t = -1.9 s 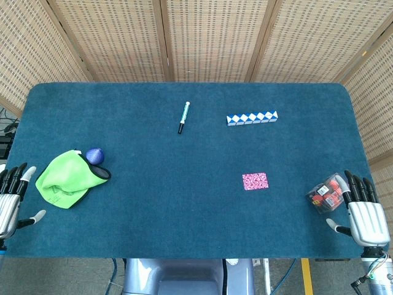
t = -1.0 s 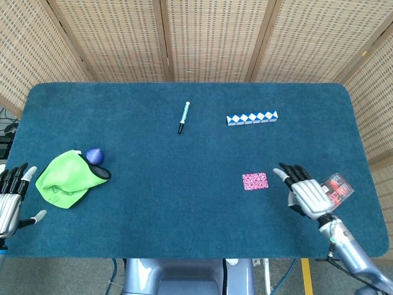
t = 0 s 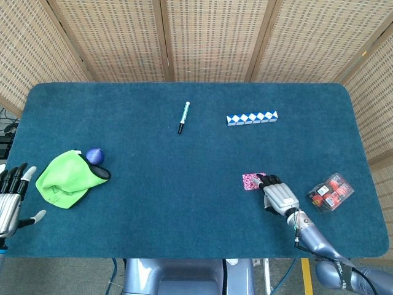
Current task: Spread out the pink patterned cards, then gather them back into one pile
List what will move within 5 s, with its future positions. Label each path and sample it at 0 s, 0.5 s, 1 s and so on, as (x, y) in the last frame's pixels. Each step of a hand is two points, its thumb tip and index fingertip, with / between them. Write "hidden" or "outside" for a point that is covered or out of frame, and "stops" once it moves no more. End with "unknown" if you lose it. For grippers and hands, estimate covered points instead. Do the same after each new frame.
pink patterned card: (255, 181) (250, 197) (248, 208) (248, 212) stops
pink patterned card: (255, 181) (254, 184) (254, 185) (254, 185) (258, 188) (268, 195) (274, 200) stops
right robot hand: (265, 197)/(253, 179) (263, 210)/(251, 197) (261, 210)/(248, 199) (260, 203)/(248, 191) (264, 201)/(254, 191) (273, 207)/(262, 197) (273, 201)/(264, 183) (261, 189)/(255, 165) (257, 188)/(250, 165) (258, 189)/(249, 168) (258, 190)/(249, 169)

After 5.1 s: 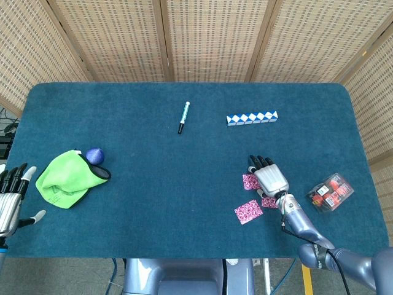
pink patterned card: (255, 181) (255, 181) (254, 180) (253, 181) (248, 195) (244, 210) (246, 209) (249, 211) stops
right robot hand: (259, 191)/(249, 170) (258, 191)/(251, 171) (256, 189)/(251, 171) (256, 190)/(250, 172) (253, 204)/(244, 186) (251, 219)/(239, 200) (252, 218)/(239, 199) (253, 218)/(242, 202) (239, 211)/(243, 205) (251, 214)/(243, 202) (265, 208)/(254, 187)

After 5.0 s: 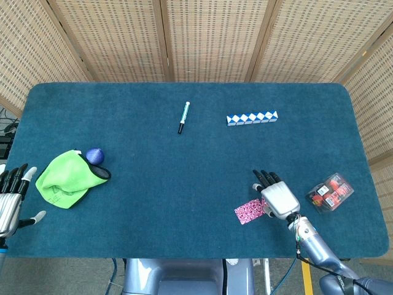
pink patterned card: (274, 200) (274, 200) (274, 200) (274, 199) (274, 196) (274, 195) (274, 193) (268, 197) (252, 210) (250, 211) (249, 211)
right robot hand: (265, 208)/(254, 187) (271, 210)/(266, 187) (273, 211)/(268, 188) (272, 208)/(269, 187) (273, 205)/(270, 186) (273, 204)/(270, 185) (273, 201)/(271, 183) (267, 206)/(263, 187) (257, 218)/(249, 200) stops

